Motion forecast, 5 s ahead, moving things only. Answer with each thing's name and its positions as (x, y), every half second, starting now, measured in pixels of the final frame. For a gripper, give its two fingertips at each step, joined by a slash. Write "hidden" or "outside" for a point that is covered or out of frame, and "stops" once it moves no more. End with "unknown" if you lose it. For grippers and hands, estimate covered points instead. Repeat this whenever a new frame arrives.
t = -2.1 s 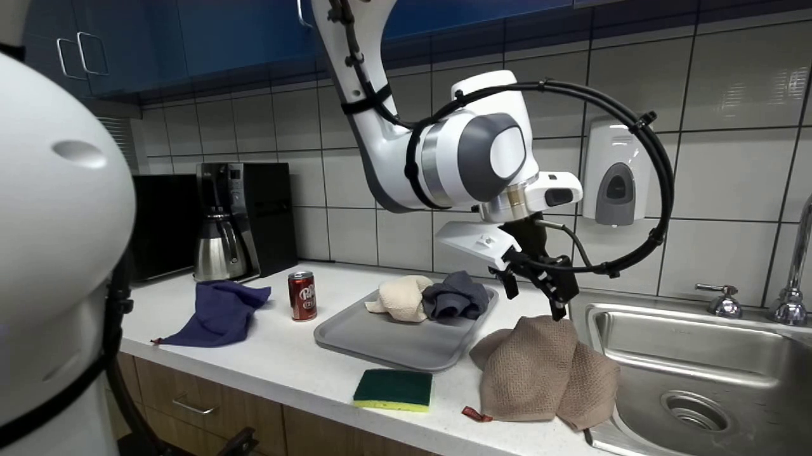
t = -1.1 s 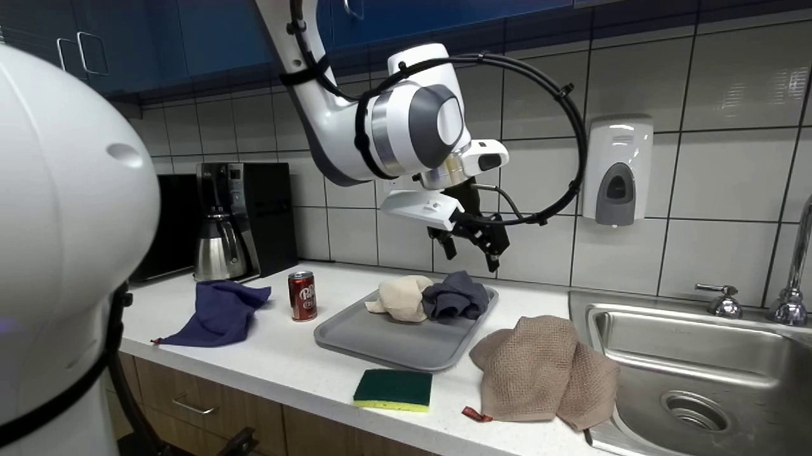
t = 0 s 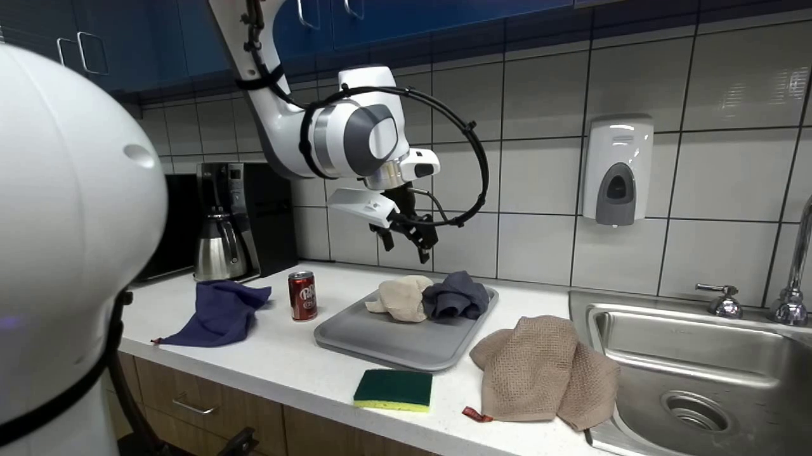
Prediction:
gripper: (425, 260)/(390, 250) (427, 265)/(394, 256) (429, 266)/(396, 259) (422, 271)/(389, 265) (420, 279)/(387, 273) (420, 286)/(388, 280) (416, 290)/(384, 285) (417, 295)/(385, 290) (413, 299)/(394, 296) (406, 299)/(404, 299) (407, 295)/(404, 295)

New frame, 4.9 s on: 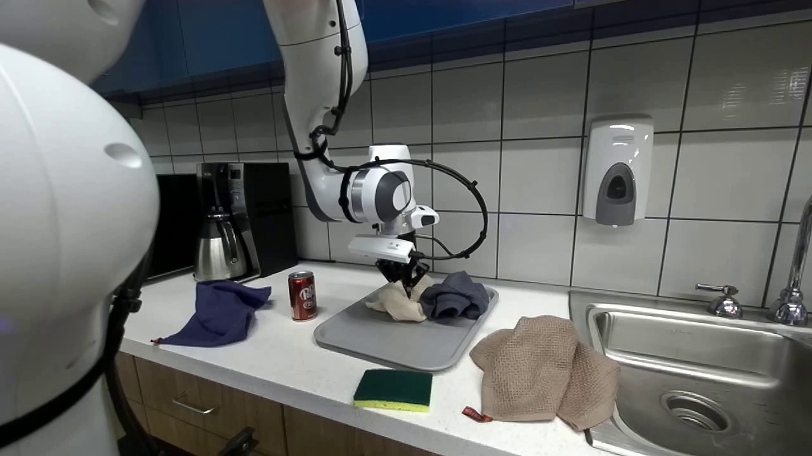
cream cloth: (401, 300) (402, 292) (398, 281) (390, 277) (382, 275) (379, 275) (378, 275) (376, 275) (374, 276) (366, 275) (356, 274)
gripper: (407, 298)/(404, 297) (408, 283)/(405, 283) (400, 267)/(397, 267) (387, 254)/(384, 254) (375, 245)/(372, 245) (370, 242)/(367, 242) (367, 239)/(364, 239) (361, 242)/(359, 242) (359, 242)/(356, 242) (349, 241)/(346, 241) (335, 239)/(332, 238)

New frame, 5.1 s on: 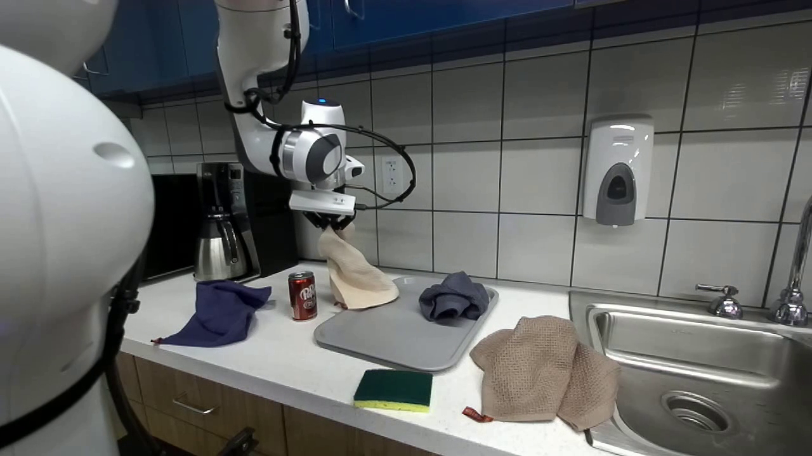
cream cloth: (354, 274) (353, 274) (352, 275) (351, 275) (351, 275) (350, 276) (350, 277) (348, 287) stops
gripper: (333, 238)/(330, 238) (330, 237)/(328, 237) (328, 236)/(326, 236) (329, 237)/(326, 237) (328, 238)/(325, 238) (326, 240)/(324, 240) (325, 242)/(322, 242) (329, 243)/(317, 243) (338, 240)/(308, 240) stops

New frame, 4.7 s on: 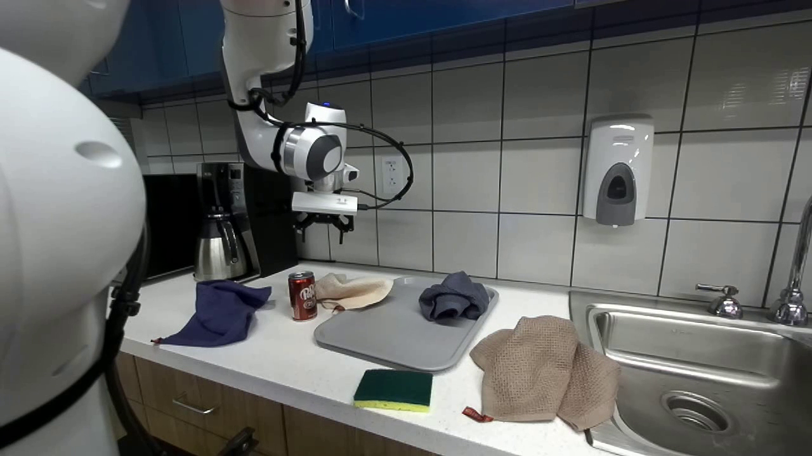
gripper: (339, 241)/(306, 241) (340, 242)/(306, 242) (352, 245)/(318, 245) (371, 256)/(337, 255) (387, 264)/(353, 264) (393, 273)/(359, 272) (394, 278)/(361, 277) (387, 282)/(361, 280) (379, 286)/(371, 286) (377, 286)/(377, 286) (375, 278)/(374, 278)

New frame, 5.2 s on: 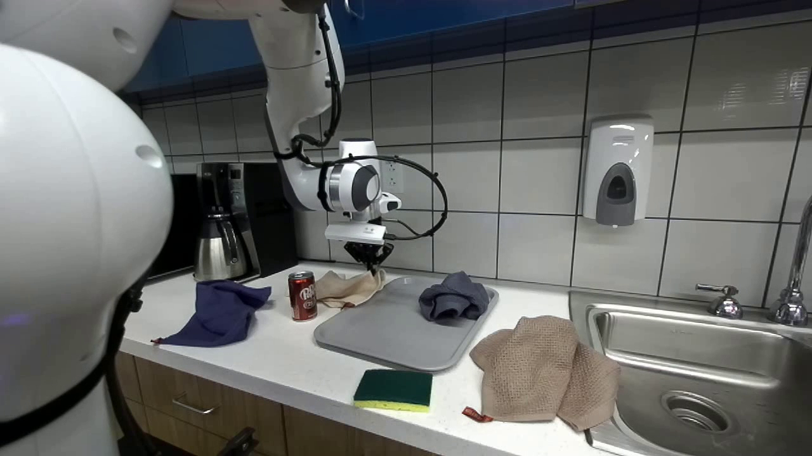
cream cloth: (346, 289) (342, 285) (335, 282) stops
gripper: (372, 274)/(371, 274) (362, 264)/(362, 264) (351, 257)/(350, 257) (343, 259)/(342, 259) (339, 266)/(336, 266) (349, 264)/(330, 263) (357, 259)/(329, 257) (365, 253)/(336, 251) (376, 250)/(347, 248) (390, 252)/(361, 250) (402, 255)/(372, 252)

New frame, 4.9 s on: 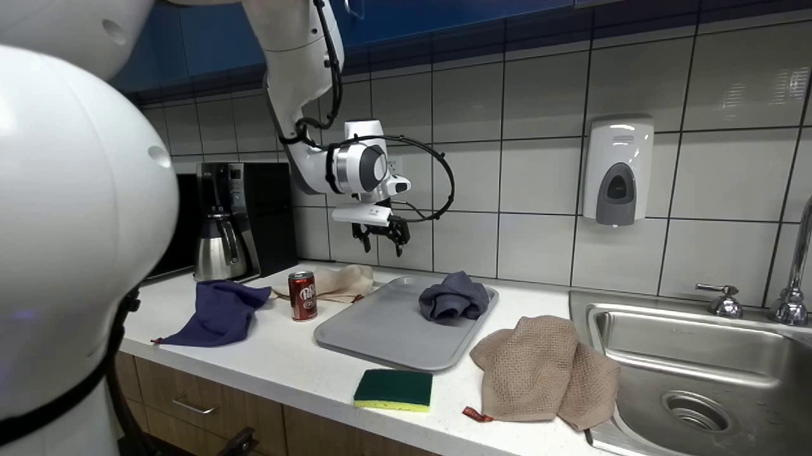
gripper: (399, 254)/(369, 251) (412, 256)/(381, 253) (424, 261)/(393, 257) (440, 268)/(407, 263) (452, 275)/(420, 269) (466, 280)/(434, 273) (470, 283)/(438, 277) (466, 291)/(435, 283) (467, 296)/(437, 289) (465, 307)/(441, 301) (456, 310)/(450, 308)

